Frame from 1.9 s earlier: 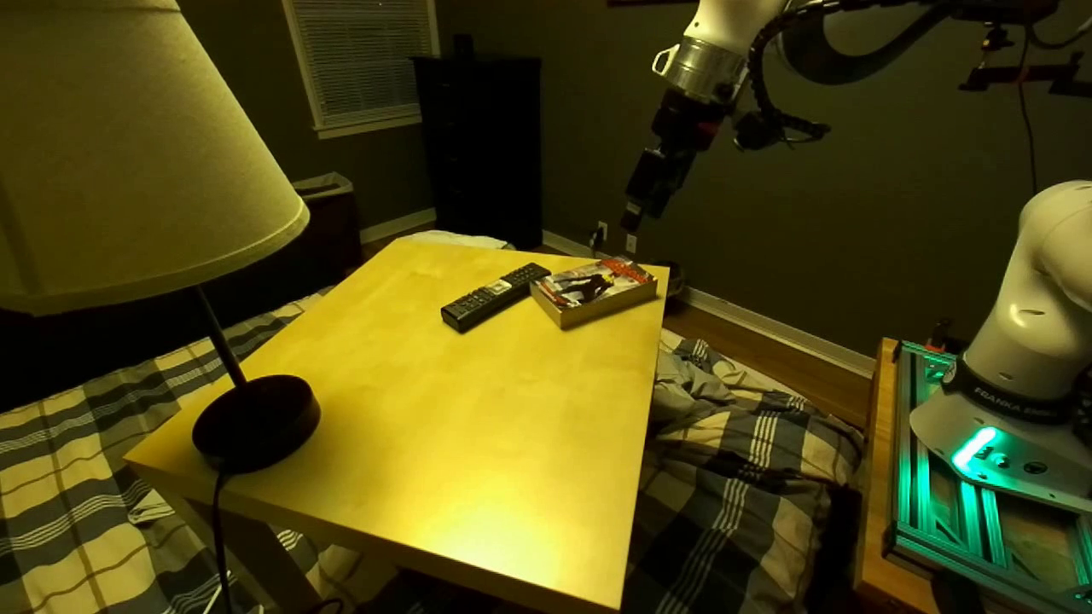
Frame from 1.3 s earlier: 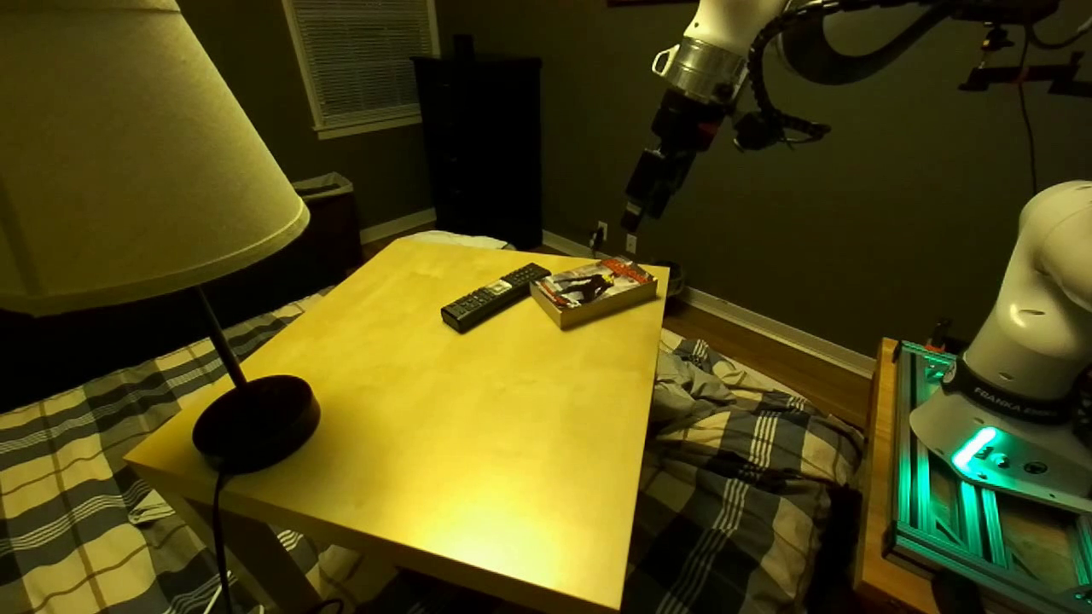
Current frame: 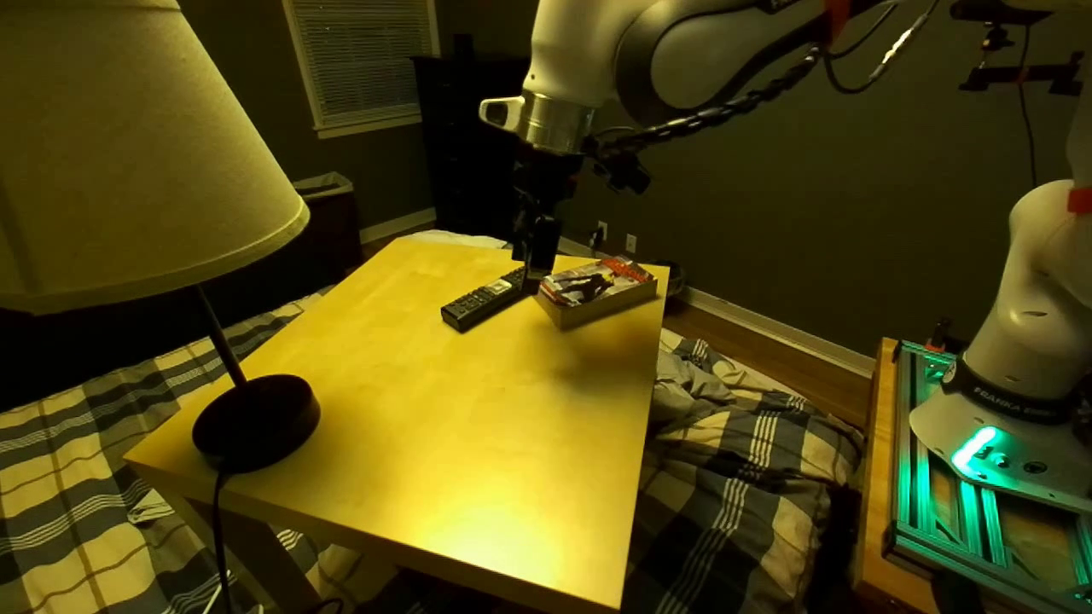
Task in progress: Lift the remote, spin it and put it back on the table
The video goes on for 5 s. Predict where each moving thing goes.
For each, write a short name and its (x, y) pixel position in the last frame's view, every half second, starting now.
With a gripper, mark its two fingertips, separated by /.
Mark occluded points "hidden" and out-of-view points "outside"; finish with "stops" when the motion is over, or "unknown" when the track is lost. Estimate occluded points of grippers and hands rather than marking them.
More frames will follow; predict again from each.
black remote control: (497, 295) (497, 295) (497, 295) (497, 295) (497, 295) (496, 295) (492, 295) (491, 285) (488, 256) (471, 229) (481, 220)
gripper: (519, 260)/(529, 291) (494, 255)/(521, 282) (485, 255)/(513, 282) (482, 244)/(516, 269) (480, 257)/(519, 278) (475, 270)/(513, 291) (478, 281)/(508, 299) (486, 287)/(505, 300) (488, 252)/(497, 266) (472, 224)/(470, 241) (489, 214)/(477, 232)

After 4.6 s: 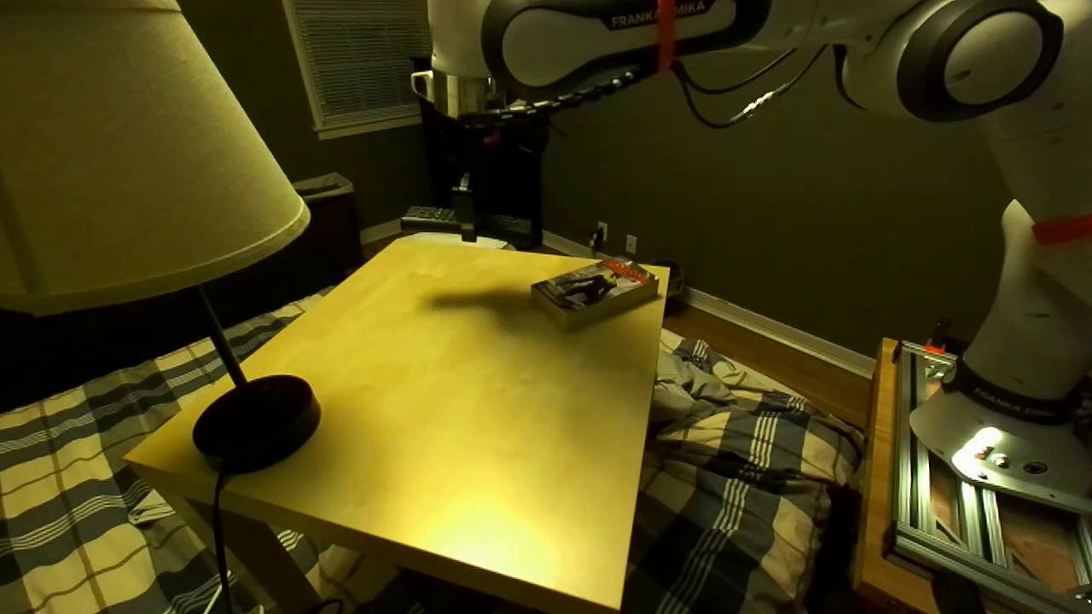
black remote control: (467, 223) (483, 221) (478, 229) (454, 217) (470, 223) (484, 234) (479, 246) (474, 257) (481, 262) (483, 266) (485, 276)
gripper: (475, 221)/(470, 238) (495, 216)/(481, 234) (487, 227)/(466, 239) (466, 217)/(442, 225) (475, 217)/(450, 226) (519, 233)/(491, 245) (520, 256)/(490, 263) (489, 261)/(460, 259) (505, 266)/(480, 261) (501, 271)/(477, 265) (501, 280)/(480, 272)

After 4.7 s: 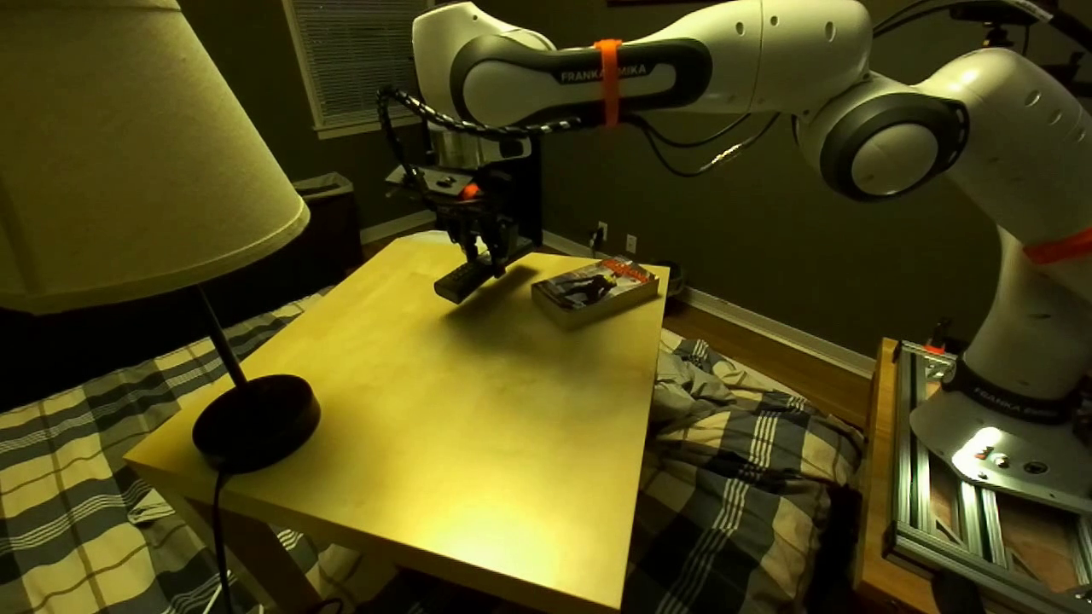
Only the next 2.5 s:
gripper: (500, 274)/(477, 267) (502, 285)/(481, 277) (502, 286)/(470, 274) (530, 241)/(479, 241) (530, 195)/(474, 205) (507, 193)/(456, 209)

